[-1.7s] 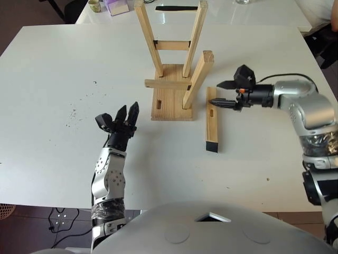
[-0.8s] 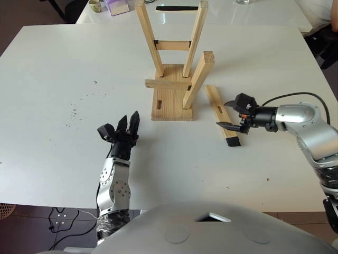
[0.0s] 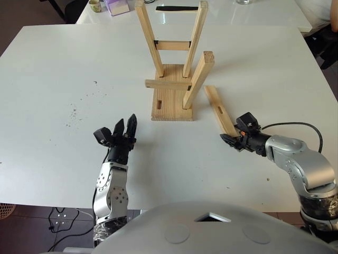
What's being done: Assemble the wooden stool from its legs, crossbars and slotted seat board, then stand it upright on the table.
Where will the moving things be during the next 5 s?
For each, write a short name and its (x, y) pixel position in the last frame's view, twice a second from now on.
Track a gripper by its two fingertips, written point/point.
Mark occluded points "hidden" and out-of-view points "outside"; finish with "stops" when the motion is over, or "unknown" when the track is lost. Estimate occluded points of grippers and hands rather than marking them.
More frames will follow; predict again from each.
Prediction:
wooden leg with black tip: (222, 114) (221, 105) hidden hidden hidden (168, 21) (159, 19) (123, 12) (89, 57) (120, 82) (133, 89)
left gripper: (123, 119)/(134, 114) (115, 111)/(127, 105) (97, 57)/(108, 54) (81, 0)/(91, 0) (106, 0)/(127, 0) (129, 0)/(160, 0) (118, 0)/(143, 0) (87, 3)/(107, 3) (80, 40)/(94, 48) (119, 68)/(128, 77) (134, 76)/(142, 87)
right gripper: (230, 127)/(220, 135) (235, 116)/(224, 121) outside outside outside (229, 35)/(232, 57) (224, 36)/(227, 58) (229, 15)/(233, 33) (251, 2)/(247, 4) (247, 0)/(243, 0) (242, 0)/(239, 0)

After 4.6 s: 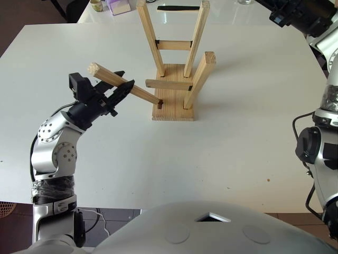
wooden stool: (175, 71) (179, 75) (184, 78) (186, 79) (183, 78) (180, 77) (180, 77) (180, 75) (182, 74) (181, 76) (177, 78)
wooden leg with black tip: (125, 85) (134, 89) (142, 94) (148, 96) (149, 95) (151, 95) (153, 96) (155, 94) (159, 93) (156, 95) (152, 96)
left gripper: (125, 71)/(134, 80) (135, 77)/(143, 88) (146, 82)/(152, 95) (153, 85)/(158, 100) (156, 85)/(159, 101) (158, 86)/(161, 101) (161, 87)/(165, 101) (162, 85)/(166, 99) (166, 84)/(171, 98) (164, 86)/(168, 101) (145, 86)/(152, 101)
right gripper: (246, 0)/(242, 0) (242, 0)/(239, 0) (238, 0)/(235, 0) (236, 0)/(234, 3) (236, 1)/(230, 8) (211, 18)/(204, 26) (168, 47)/(164, 55) (172, 91)/(171, 94) (224, 0)/(222, 0) (224, 54)/(222, 57) (232, 45)/(230, 47)

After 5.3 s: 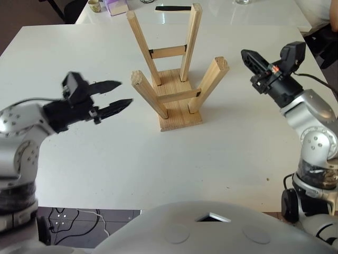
wooden stool: (176, 78) (179, 79) (180, 79) (178, 79) (177, 79) (176, 79) (175, 79) (173, 80) (171, 83) (176, 106) (222, 111)
wooden leg with black tip: (150, 95) (153, 95) (154, 94) (150, 93) (149, 93) (146, 93) (145, 93) (141, 94) (137, 95) (128, 100) (175, 93)
left gripper: (121, 83)/(133, 99) (124, 88)/(129, 88) (135, 84)/(139, 84) (129, 77)/(133, 77) (112, 15)/(117, 15) (126, 21)/(129, 22) (79, 5)/(84, 5) (105, 52)/(108, 53) (153, 118)/(155, 120) (140, 112)/(142, 114) (132, 145)/(134, 147)
right gripper: (243, 50)/(241, 52) (233, 65)/(230, 67) (232, 63)/(229, 65) (233, 57)/(230, 59) (205, 11)/(202, 12) (196, 20)/(193, 22) (227, 5)/(224, 6) (219, 41)/(217, 42) (200, 93)/(200, 95) (165, 120)/(165, 123) (220, 137)/(220, 140)

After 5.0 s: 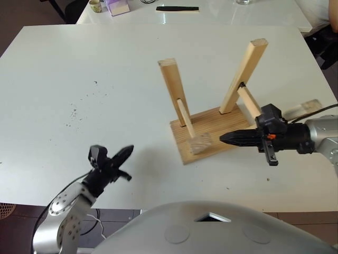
wooden stool: (222, 111) (222, 109) (222, 108) (216, 108) (200, 108) (185, 107) (180, 105) (182, 105) (183, 106) (190, 103) (194, 98)
wooden leg with black tip: (175, 93) (176, 94) (177, 95) (173, 92) (162, 85) (155, 78) (154, 74) (154, 76) (153, 77) (155, 77) (164, 83)
left gripper: (132, 145)/(134, 147) (144, 144)/(146, 145) (157, 142)/(158, 144) (162, 139)/(164, 141) (158, 134)/(159, 136) (150, 126)/(151, 128) (134, 125)/(136, 127) (128, 136)/(129, 137) (142, 140)/(142, 142) (146, 142)/(146, 144) (144, 137)/(145, 140)
right gripper: (220, 137)/(220, 140) (245, 108)/(244, 110) (270, 78)/(269, 81) (273, 76)/(273, 78) (244, 114)/(243, 117) (223, 132)/(223, 135) (221, 133)/(221, 135) (223, 145)/(223, 148) (221, 145)/(221, 148) (228, 141)/(228, 143) (243, 134)/(243, 137)

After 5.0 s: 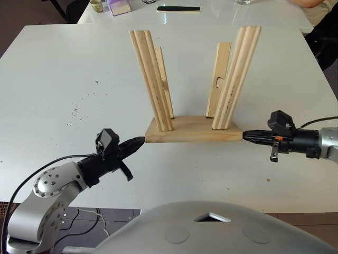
wooden stool: (194, 98) (192, 101) (190, 105) (190, 105) (190, 105) (190, 105) (190, 88) (189, 71) (179, 46) (169, 32) (176, 48)
wooden leg with black tip: (164, 83) (164, 94) (164, 106) (164, 106) (164, 106) (164, 106) hidden hidden hidden (137, 59) (148, 73)
left gripper: (144, 137)/(145, 140) (141, 130)/(142, 132) (138, 122)/(139, 125) (129, 132)/(134, 143) (140, 131)/(145, 143) (156, 127)/(160, 138) (145, 108)/(149, 115) (133, 90)/(139, 92) (115, 47)/(116, 47) (109, 14)/(106, 11) (114, 32)/(114, 24)
right gripper: (243, 134)/(243, 137) (242, 129)/(242, 131) (241, 123)/(241, 126) (239, 131)/(238, 143) (230, 131)/(230, 145) (221, 130)/(220, 143) (228, 118)/(227, 127) (236, 107)/(234, 112) (233, 60)/(233, 62) (225, 14)/(227, 10) (236, 30)/(237, 22)

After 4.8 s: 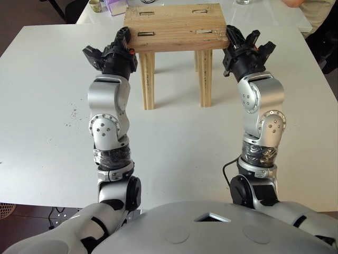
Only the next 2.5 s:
left gripper: (127, 34)/(127, 27) (95, 29)/(95, 21) (77, 38)/(88, 30) (60, 48)/(82, 39) (52, 25)/(76, 21) (48, 0)/(71, 0)
right gripper: (227, 34)/(228, 25) (248, 25)/(250, 18) (258, 27)/(250, 20) (267, 29)/(250, 23) (280, 15)/(260, 12) (290, 0)/(270, 0)

